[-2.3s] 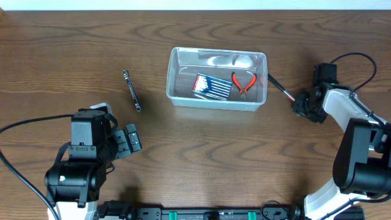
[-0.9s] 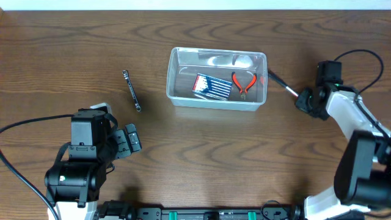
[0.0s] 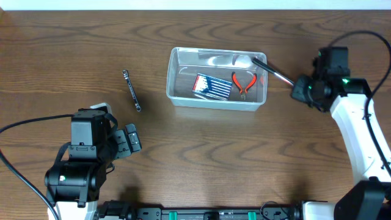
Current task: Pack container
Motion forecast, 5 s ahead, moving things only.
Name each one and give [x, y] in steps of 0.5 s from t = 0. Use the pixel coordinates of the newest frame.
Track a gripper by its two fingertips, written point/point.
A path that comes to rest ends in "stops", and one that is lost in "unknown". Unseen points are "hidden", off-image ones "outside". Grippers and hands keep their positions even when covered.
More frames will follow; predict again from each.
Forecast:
small hammer with black handle: [279, 76] [239, 67] [219, 81] [230, 86] [231, 90] stops
robot's left gripper: [101, 141]/[134, 131] [101, 141]/[134, 131] [101, 141]/[134, 131] [101, 141]/[134, 131] [101, 141]/[134, 132] [83, 100]/[120, 90] [112, 89]/[140, 80] [124, 100]/[149, 91] [125, 100]/[149, 90] [127, 101]/[145, 93] [131, 100]/[141, 96]
robot's right gripper: [296, 91]/[299, 92] [252, 78]/[255, 78] [242, 90]/[245, 90] [247, 92]/[257, 92] [238, 80]/[255, 77] [306, 44]/[338, 59] [310, 52]/[343, 64] [310, 54]/[343, 65] [310, 56]/[343, 67] stops

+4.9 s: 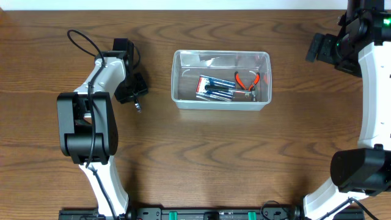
small hammer with black handle: [231, 90] [231, 90] [231, 90] [231, 90] [231, 90] [231, 90] [233, 89] [236, 85] [239, 82] stops
silver wrench: [132, 90] [133, 86] [135, 79] [138, 71] [179, 63] [214, 75] [215, 92] [216, 97] [218, 102] stops
robot's left gripper: [130, 100]/[141, 95] [134, 100]/[138, 97] [136, 99]/[136, 98] [136, 96]/[136, 96] [176, 62]/[177, 62] [208, 84]/[208, 85] [203, 83]/[209, 100] [147, 53]/[177, 70] [68, 123]/[94, 99] [78, 138]/[89, 111] [78, 143]/[85, 116]
robot's right gripper: [311, 57]/[345, 68] [311, 57]/[345, 68] [311, 57]/[345, 68] [311, 57]/[345, 68] [311, 57]/[345, 68] [311, 57]/[345, 68] [311, 57]/[345, 68] [316, 58]/[350, 68] [317, 58]/[351, 69] [317, 62]/[351, 73] [317, 62]/[351, 73]

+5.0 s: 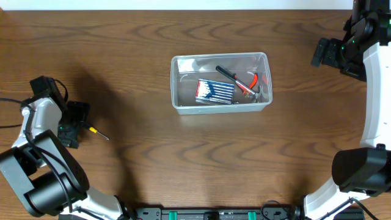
black and yellow screwdriver: [90, 127] [90, 127] [90, 127] [90, 127] [90, 127] [90, 127] [90, 127] [91, 127] [107, 109] [125, 87] [144, 65]
robot's left gripper: [77, 143]/[85, 116] [75, 137]/[83, 111] [79, 141]/[87, 115] [82, 138]/[92, 113] [82, 138]/[92, 113] [84, 131]/[89, 119] [85, 130]/[89, 121] [86, 128]/[88, 123] [87, 126]/[87, 125] [89, 118]/[89, 117] [156, 49]/[157, 49]

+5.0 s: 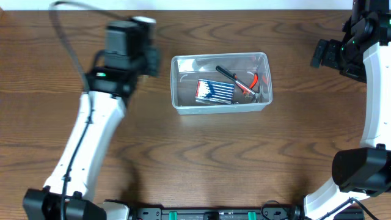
black and yellow screwdriver: [144, 65] hidden hidden hidden [205, 94] [206, 103] [205, 106] stops
robot's left gripper: [156, 49]/[157, 49] [208, 73]/[209, 74] [207, 85]/[208, 86] [200, 86]/[209, 97] [177, 56]/[201, 74] [102, 62]/[134, 55] [90, 70]/[122, 60] [84, 107]/[119, 97] [85, 139]/[121, 132] stops
robot's right gripper: [316, 64]/[350, 75] [315, 65]/[350, 75] [315, 65]/[350, 76] [315, 65]/[350, 76] [313, 54]/[349, 59] [286, 14]/[321, 13] [295, 33]/[320, 36] [303, 66]/[336, 73] [286, 132]/[321, 136] [286, 133]/[320, 137] [292, 137]/[328, 140]

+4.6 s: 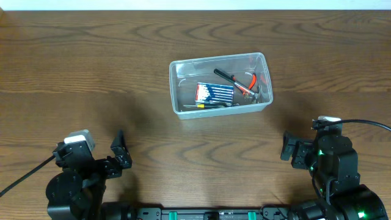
robot's left gripper: [85, 139]/[121, 132] [85, 139]/[121, 132] [85, 139]/[121, 132] [85, 139]/[121, 132] [85, 139]/[121, 132] [85, 139]/[121, 132] [85, 139]/[121, 132] [85, 139]/[121, 132] [88, 147]/[123, 139] [92, 132]/[125, 126] [96, 122]/[130, 119]
robot's right gripper: [286, 133]/[320, 137] [294, 141]/[330, 143] [283, 124]/[316, 122] [278, 125]/[312, 120] stops

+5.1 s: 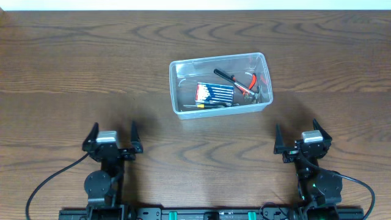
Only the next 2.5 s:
robot's left gripper: [101, 124]/[133, 122] [110, 123]/[142, 126] stops

